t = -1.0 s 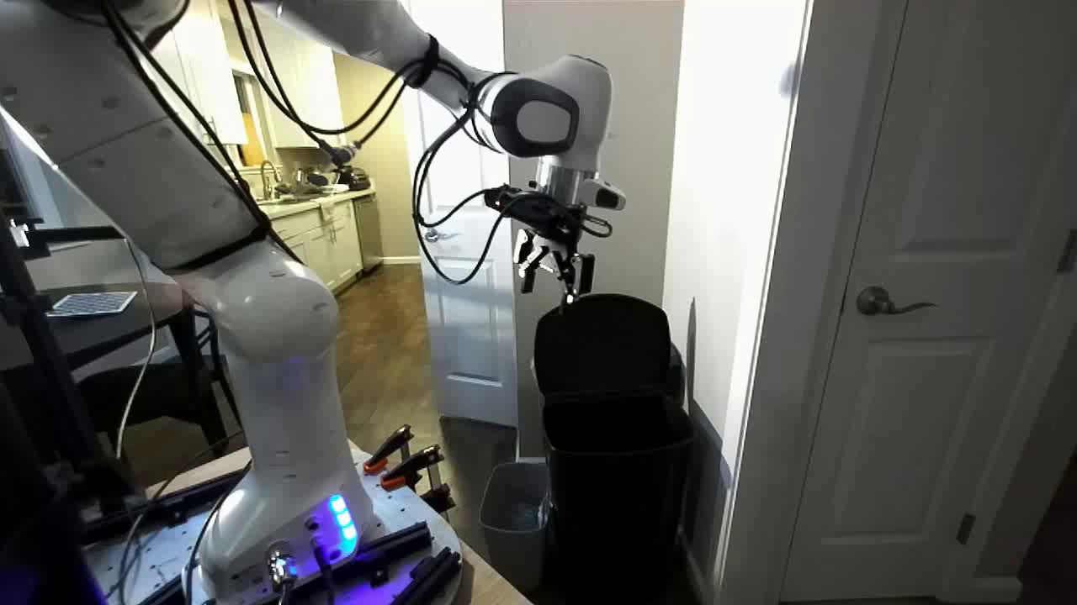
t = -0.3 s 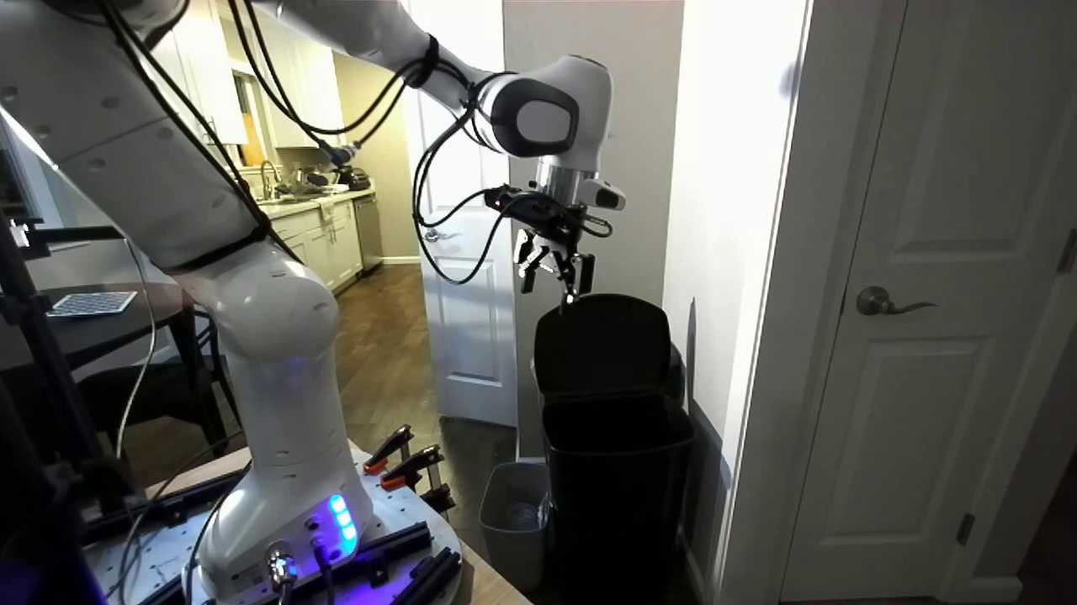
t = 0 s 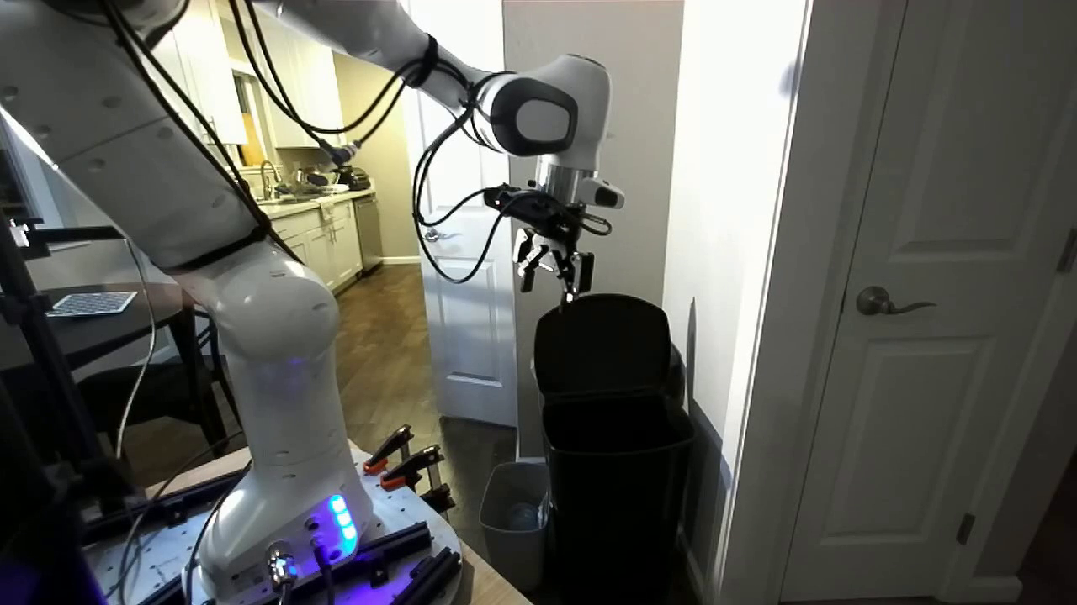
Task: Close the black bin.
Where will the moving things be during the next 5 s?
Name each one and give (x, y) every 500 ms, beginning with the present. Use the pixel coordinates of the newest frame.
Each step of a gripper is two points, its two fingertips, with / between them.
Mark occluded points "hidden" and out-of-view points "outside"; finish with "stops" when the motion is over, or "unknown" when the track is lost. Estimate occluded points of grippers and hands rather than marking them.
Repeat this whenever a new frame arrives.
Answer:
gripper: (563, 314)/(528, 294) (556, 286)/(518, 276) (553, 267)/(516, 263) (563, 252)/(527, 250) (567, 249)/(531, 248) (567, 249)/(531, 248) (574, 245)/(540, 246) (582, 247)/(550, 251) (594, 254)/(563, 258) (597, 264)/(566, 268) (597, 264)/(565, 268)

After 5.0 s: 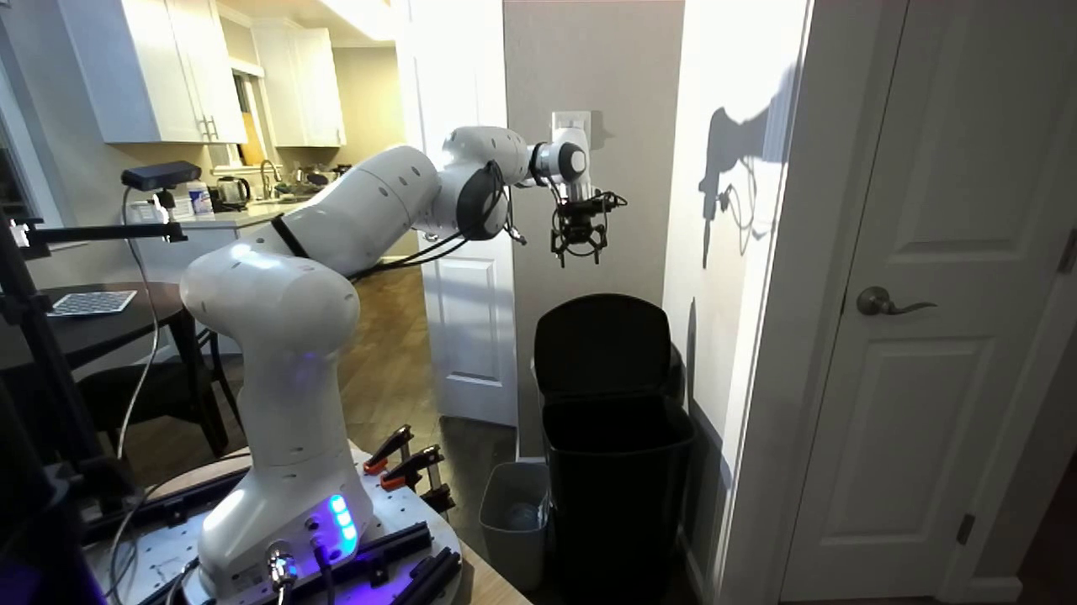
black bin lid: (602, 346) (602, 346) (602, 346) (602, 346) (602, 346) (602, 346) (602, 346) (603, 346) (606, 350) (610, 358) (615, 398)
gripper: (597, 264)/(565, 268) (597, 264)/(565, 268) (598, 267)/(567, 270) (602, 282)/(573, 284) (601, 282)/(574, 282) (597, 293)/(571, 291) (604, 302)/(580, 299) (616, 303)/(592, 300) (620, 305)/(596, 305) (618, 313)/(594, 314) (615, 318)/(590, 320)

